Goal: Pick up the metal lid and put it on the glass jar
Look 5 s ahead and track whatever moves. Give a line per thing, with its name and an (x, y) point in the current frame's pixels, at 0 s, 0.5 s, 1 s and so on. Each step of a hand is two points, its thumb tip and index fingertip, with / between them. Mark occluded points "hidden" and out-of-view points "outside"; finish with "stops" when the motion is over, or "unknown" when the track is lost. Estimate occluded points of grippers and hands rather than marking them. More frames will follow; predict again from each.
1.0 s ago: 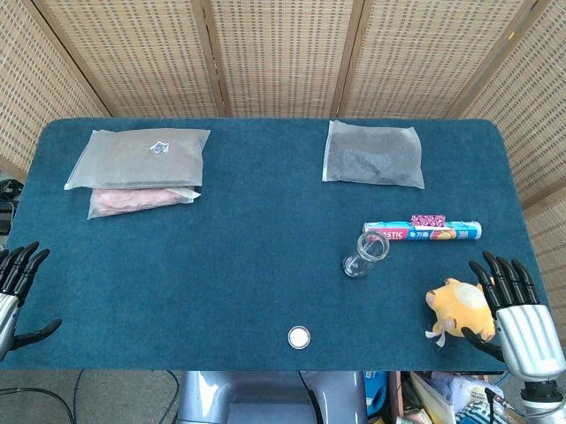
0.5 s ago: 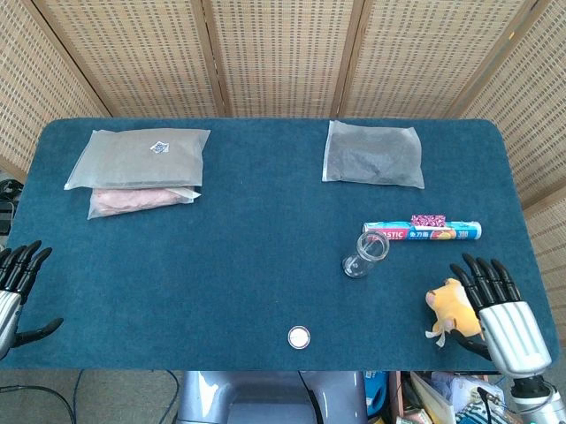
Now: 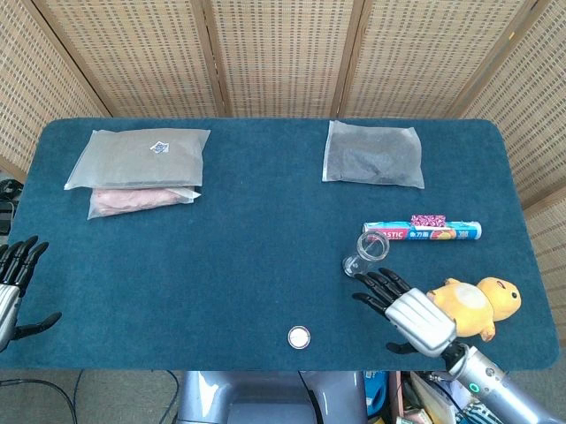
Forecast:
round metal lid: (299, 337) (299, 337) (299, 337) (299, 337) (299, 337) (299, 338) (300, 341) (294, 335) (293, 277) (341, 247) (369, 243)
right robot hand: (387, 345)/(354, 296) (348, 353)/(315, 318) (330, 353)/(303, 326) (317, 349)/(299, 329) (307, 344)/(296, 332) (304, 344)/(296, 334) (304, 345)/(297, 336) (295, 338)/(290, 331) (297, 284)/(292, 272) (341, 252)/(341, 241) (371, 246)/(369, 236)

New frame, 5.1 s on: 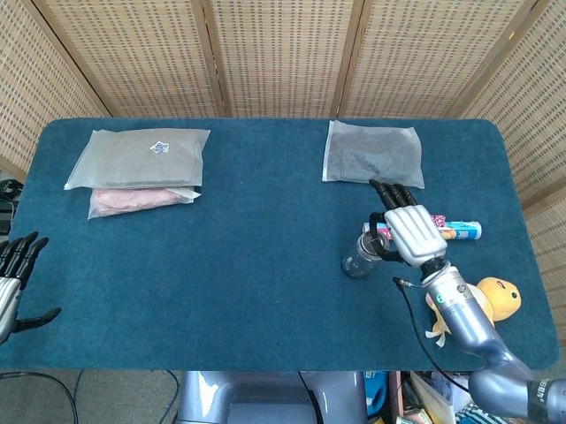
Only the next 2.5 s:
right robot hand: (376, 246)/(374, 237) (380, 247)/(379, 238) (381, 248)/(374, 222) (381, 248)/(366, 195) (394, 258)/(385, 187) (449, 306)/(451, 243)

